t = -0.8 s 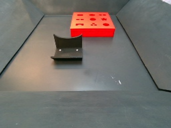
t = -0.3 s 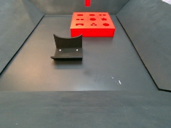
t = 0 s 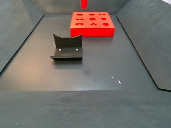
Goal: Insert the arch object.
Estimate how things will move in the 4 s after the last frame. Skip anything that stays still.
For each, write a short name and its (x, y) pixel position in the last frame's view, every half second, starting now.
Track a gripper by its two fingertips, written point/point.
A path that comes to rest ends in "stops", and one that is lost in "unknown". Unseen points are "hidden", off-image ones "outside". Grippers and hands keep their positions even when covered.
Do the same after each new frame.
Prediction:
red arch peg: (84, 4) (83, 6) (82, 8) (77, 12) (79, 13) stops
robot gripper: outside outside outside outside outside (76, 1)/(77, 0) (77, 2)/(77, 1) (77, 3)/(78, 2) (78, 4)/(78, 2)

